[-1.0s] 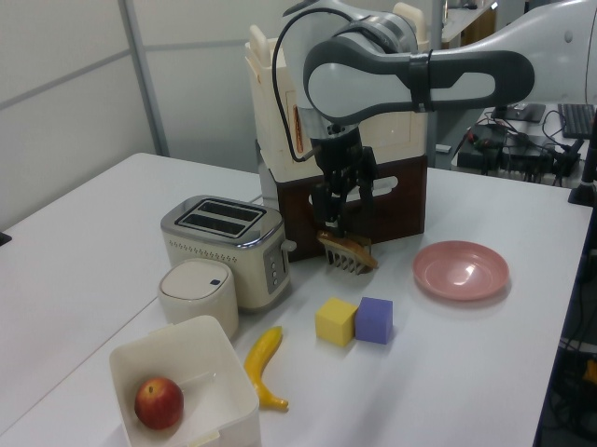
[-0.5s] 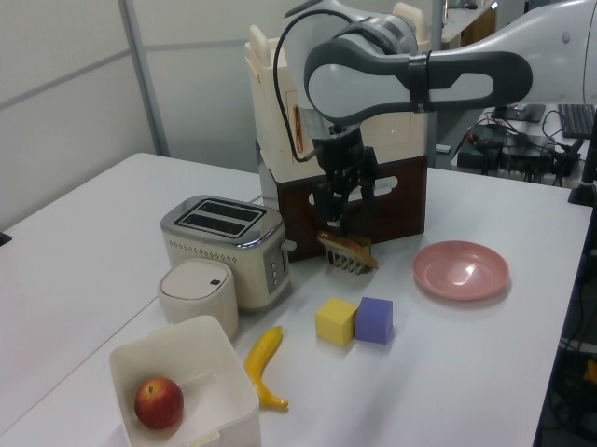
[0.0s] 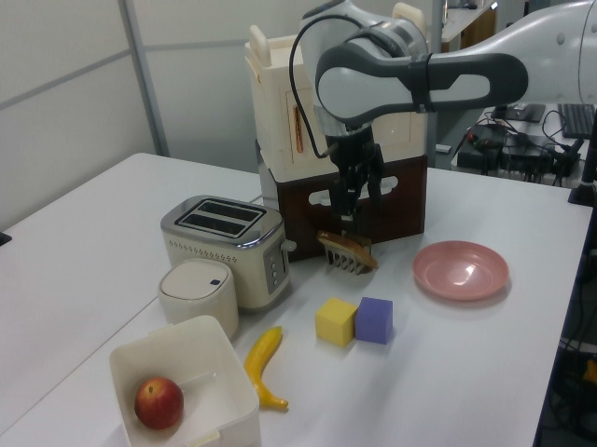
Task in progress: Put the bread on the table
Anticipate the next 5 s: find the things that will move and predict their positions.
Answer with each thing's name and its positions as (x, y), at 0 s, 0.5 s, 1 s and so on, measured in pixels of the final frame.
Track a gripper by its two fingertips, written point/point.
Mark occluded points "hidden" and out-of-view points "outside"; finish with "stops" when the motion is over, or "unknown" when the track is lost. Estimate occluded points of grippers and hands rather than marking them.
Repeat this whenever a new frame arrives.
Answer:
gripper: (376, 203)/(354, 229) (371, 236)/(353, 262) (375, 259)/(358, 285) (374, 263)/(358, 289) (368, 268)/(351, 295) (362, 276)/(341, 302) (352, 295)/(330, 322) (344, 310)/(320, 338) (344, 309)/(320, 337) (341, 284)/(316, 313) (297, 363)/(267, 404)

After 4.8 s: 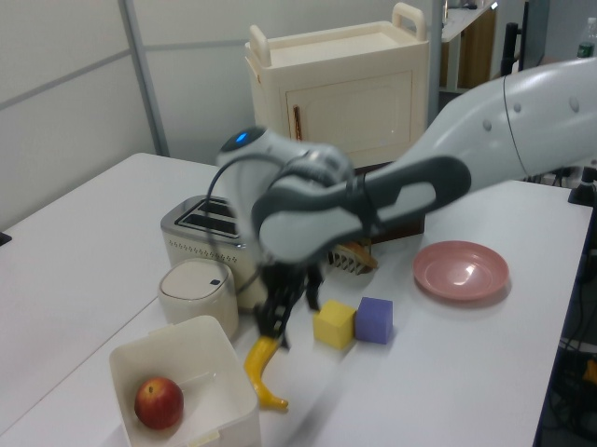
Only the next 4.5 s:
ridged bread loaf: hidden hidden hidden hidden hidden (318, 400) (334, 370) (319, 400) (314, 406) (313, 407)
gripper: (314, 311)/(286, 346) (289, 415)/outside outside outside outside (301, 361)/(297, 365) (322, 358)/(319, 362) (327, 317)/(301, 344) (365, 227)/(342, 248) (388, 198)/(363, 216)

